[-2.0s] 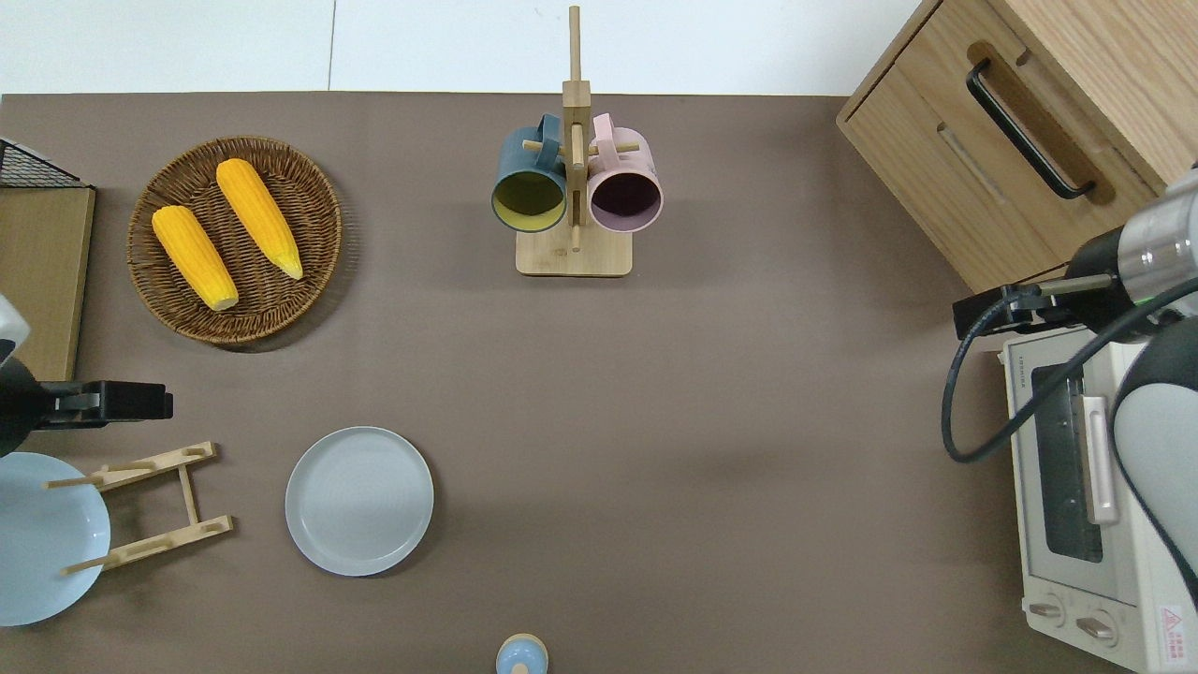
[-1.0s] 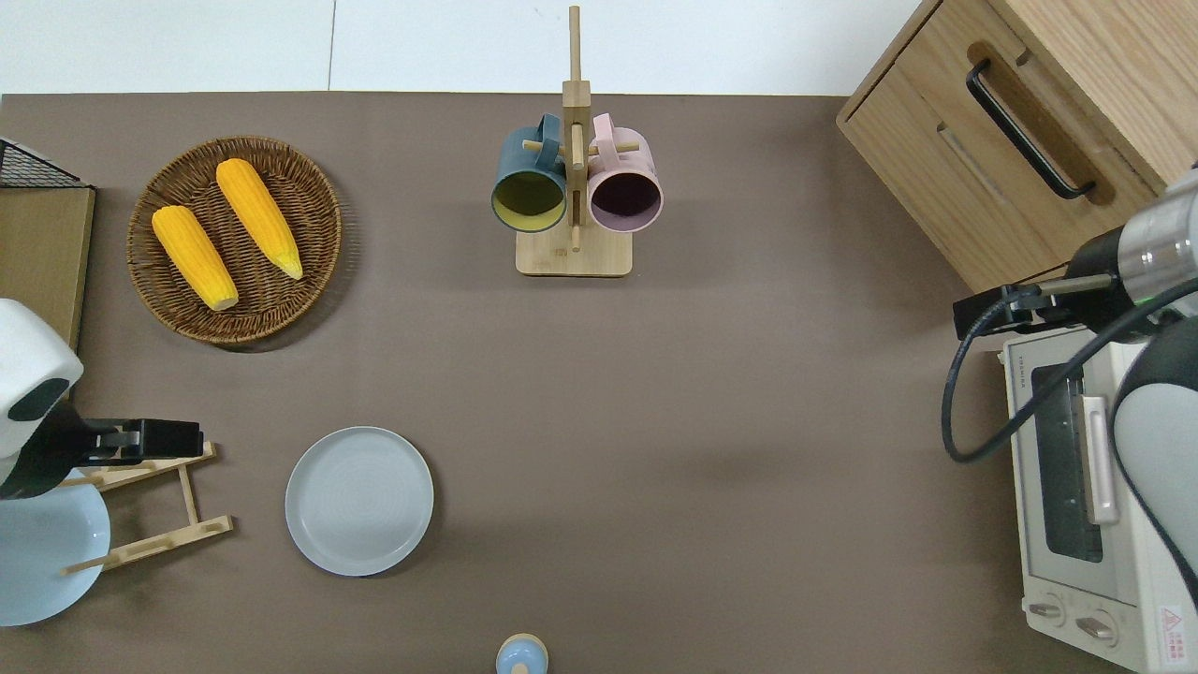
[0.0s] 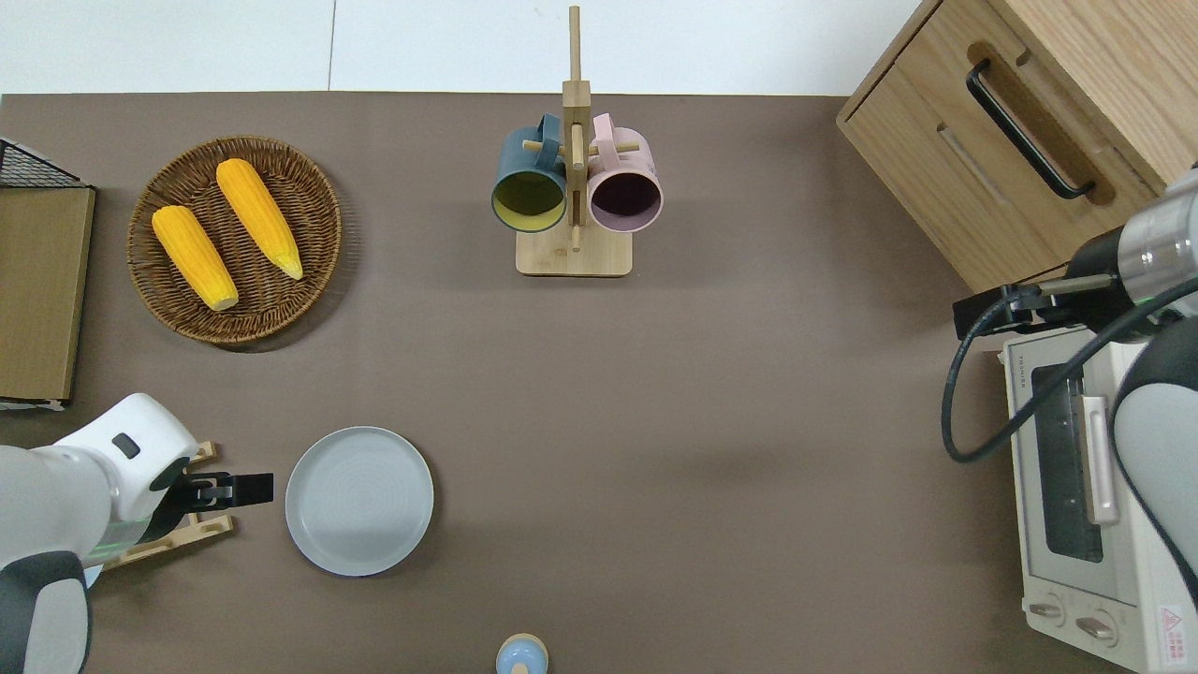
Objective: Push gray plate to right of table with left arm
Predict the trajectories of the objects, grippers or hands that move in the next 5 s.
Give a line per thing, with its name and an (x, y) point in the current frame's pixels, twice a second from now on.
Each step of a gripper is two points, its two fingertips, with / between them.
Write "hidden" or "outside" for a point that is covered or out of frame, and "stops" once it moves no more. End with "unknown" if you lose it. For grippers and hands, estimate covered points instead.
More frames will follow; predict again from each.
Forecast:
gray plate: (359, 500) (359, 500) (359, 500) (359, 500) (359, 500) (360, 500) (362, 499) (365, 498) (423, 495) (484, 491) (566, 483)
robot's left gripper: (262, 488)/(179, 494) (278, 492)/(199, 498) (292, 497)/(216, 503) (308, 498)/(236, 503) (326, 502)/(258, 506) (326, 502)/(259, 506) (316, 501)/(280, 503) (299, 500)/(299, 500) (322, 499)/(321, 499) (409, 500)/(408, 500) (501, 497)/(500, 497)

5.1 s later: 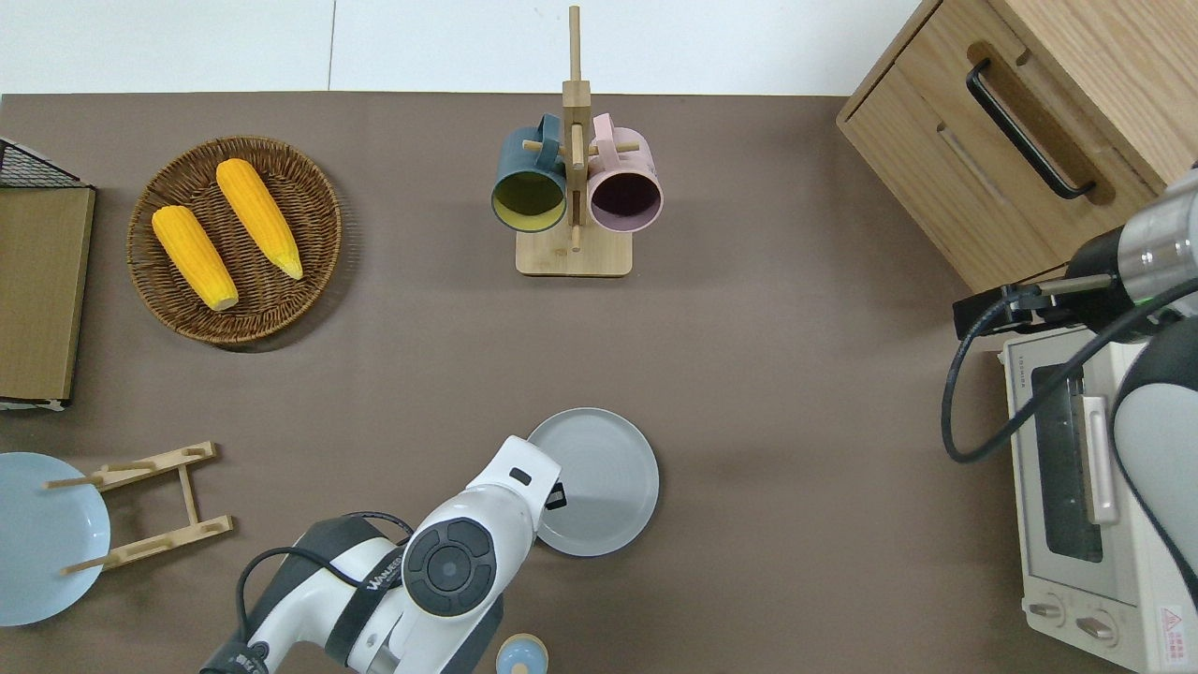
gray plate: (588, 481) (663, 475) (720, 467) (762, 457) (777, 455) stops
robot's left gripper: (518, 497)/(517, 497) (600, 499)/(599, 499) (660, 491)/(660, 491) (702, 482)/(701, 483) (717, 478)/(707, 481) (743, 462)/(686, 485) (726, 453)/(663, 474) (642, 426)/(577, 442) (555, 421)/(482, 432) (459, 418)/(380, 423) (340, 411)/(256, 412)

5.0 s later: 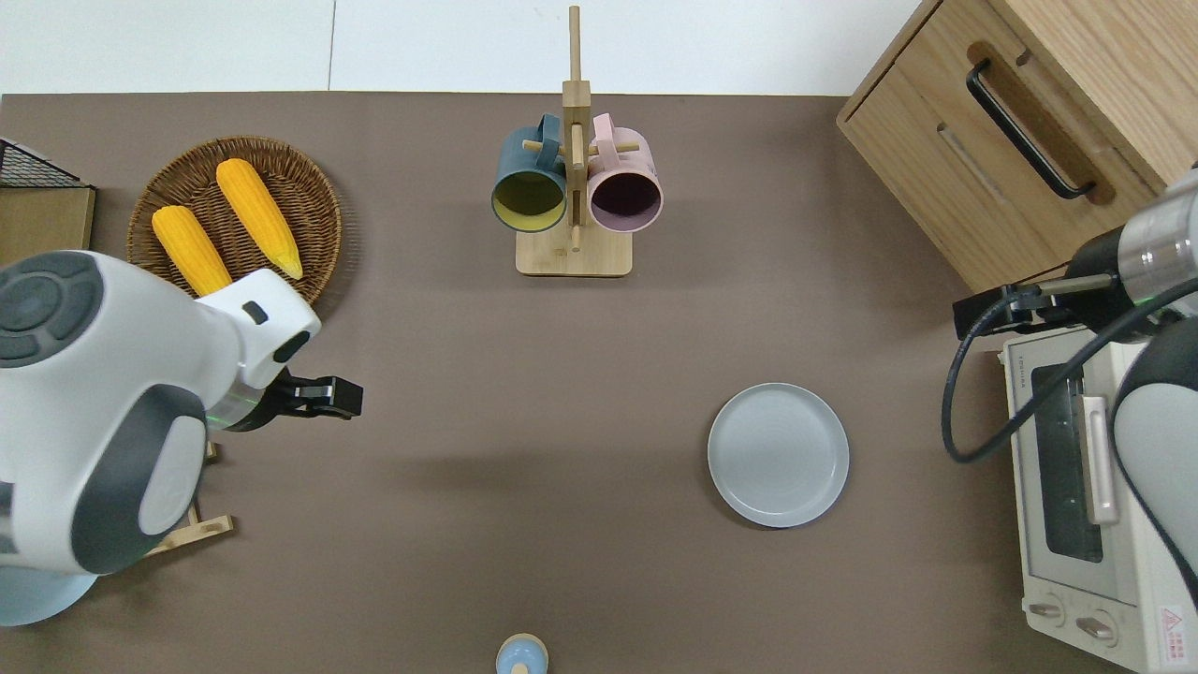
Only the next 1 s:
robot's left gripper: (340, 411)/(256, 412) (240, 422)/(147, 419) (189, 423)/(91, 423)

